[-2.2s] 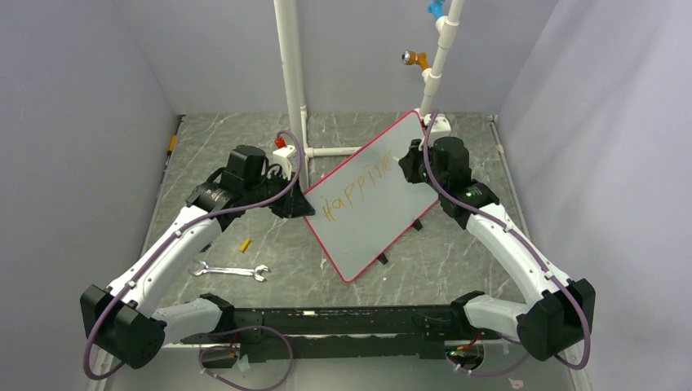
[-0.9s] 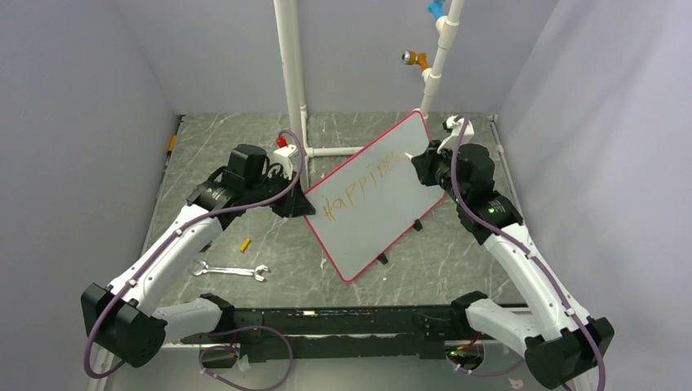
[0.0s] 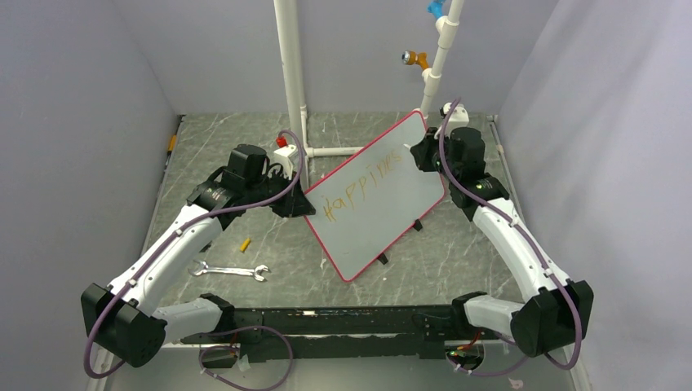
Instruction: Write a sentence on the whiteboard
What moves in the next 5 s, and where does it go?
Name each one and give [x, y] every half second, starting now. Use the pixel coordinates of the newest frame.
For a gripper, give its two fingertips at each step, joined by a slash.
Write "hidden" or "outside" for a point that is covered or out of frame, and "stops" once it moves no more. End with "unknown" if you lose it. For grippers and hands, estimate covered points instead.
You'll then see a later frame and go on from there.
white marker pen: [414, 151] [411, 152] [409, 153] [412, 155] [414, 158] [414, 162] [429, 156] [418, 180] [401, 203] [387, 222] [381, 231]
robot's right gripper: [414, 148]/[416, 148] [410, 149]/[412, 149] [407, 151]/[409, 151] [411, 153]/[413, 153] [413, 156]/[415, 156] [410, 162]/[412, 162] [431, 154]/[433, 154] [418, 178]/[420, 178] [402, 199]/[404, 199] [387, 220]/[389, 220] [381, 230]/[382, 229]

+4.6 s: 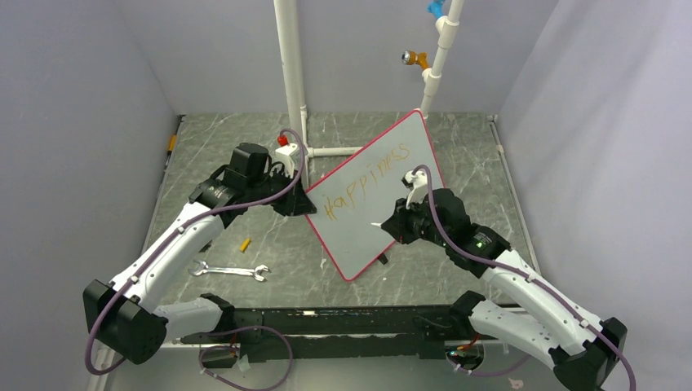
white marker pen: [384, 227] [380, 232] [375, 237] [372, 237] [368, 237] [365, 237] [363, 234] stops
robot's right gripper: [384, 224]/[386, 223] [380, 231]/[382, 230] [376, 235]/[378, 234] [370, 238]/[372, 237] [366, 239]/[368, 238] [364, 236]/[366, 235] [363, 233]/[365, 232] [363, 232]/[365, 231] [363, 231]/[365, 230] stops

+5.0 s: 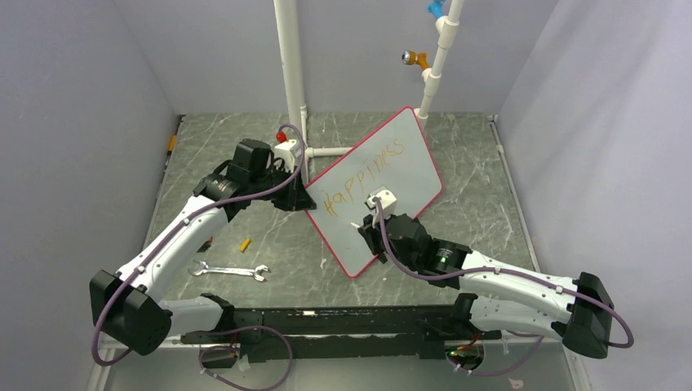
white marker pen: [362, 229] [358, 234] [361, 243] [369, 256] [365, 260] [359, 249] [360, 248] [366, 243] [371, 237] [370, 235] [371, 240]
robot's right gripper: [360, 228]/[361, 227] [356, 234]/[357, 232] [360, 241]/[362, 239] [368, 254]/[370, 253] [362, 258]/[364, 256] [357, 248]/[359, 247] [358, 245]/[360, 244] [365, 240]/[366, 239] [370, 235]/[372, 234] [369, 234]/[371, 233] [369, 240]/[371, 239]

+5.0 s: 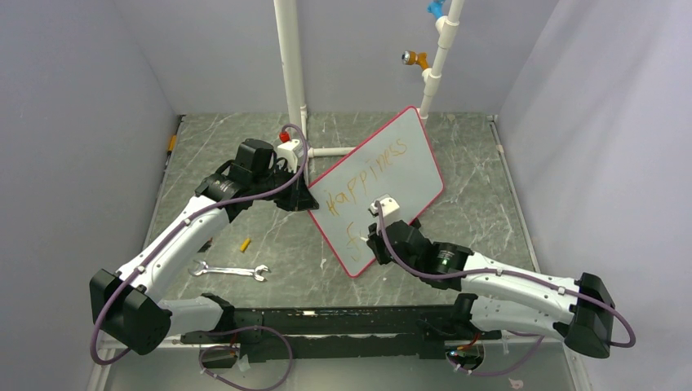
white marker pen: [371, 241] [374, 244] [367, 234] [369, 231] [372, 228] [375, 226] [376, 231] [377, 227] [379, 226] [382, 229] [386, 226]
robot's right gripper: [369, 240]/[371, 239] [373, 243]/[374, 242] [364, 232]/[366, 231] [370, 225]/[372, 224] [372, 222]/[374, 221] [373, 226]/[375, 225] [375, 233]/[377, 232] [375, 228]/[377, 227] [379, 221]/[381, 220] [380, 230]/[382, 229] [387, 219]/[389, 218]

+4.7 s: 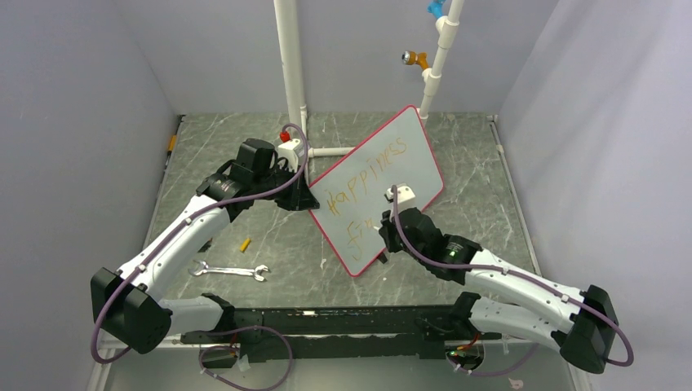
white marker pen: [383, 230] [388, 222] [388, 218] [385, 220] [384, 225] [386, 220] [384, 207] [384, 207] [387, 210] [391, 212] [394, 215]
robot's right gripper: [382, 229]/[384, 228] [391, 216]/[393, 215] [384, 216]/[386, 216] [382, 218]/[383, 217] [382, 224]/[384, 223] [385, 221]/[387, 221] [382, 206]/[384, 205] [380, 202]/[382, 202] [386, 220]/[388, 219] [389, 224]/[391, 223] [393, 214]/[395, 214]

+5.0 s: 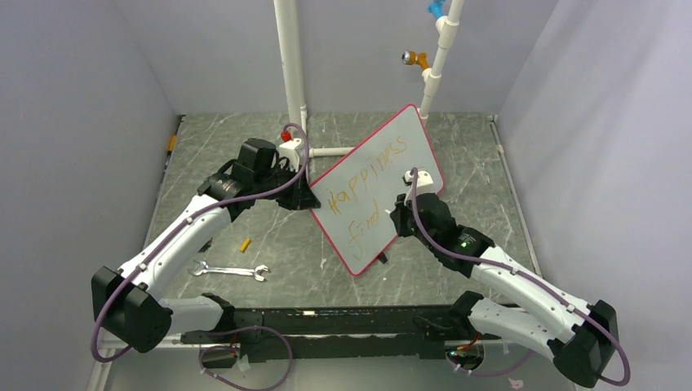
white marker pen: [395, 215] [400, 212] [403, 208] [397, 207] [393, 206] [391, 209] [392, 212] [394, 215] [396, 216] [402, 209] [412, 199]
robot's right gripper: [394, 213]/[396, 213] [399, 211]/[400, 210] [403, 208]/[405, 207] [399, 205]/[401, 205] [391, 205]/[393, 205] [390, 207]/[391, 206] [390, 210]/[391, 210] [394, 213]/[396, 213] [394, 216]/[396, 215] [402, 209]/[403, 208] [411, 198]/[413, 198]

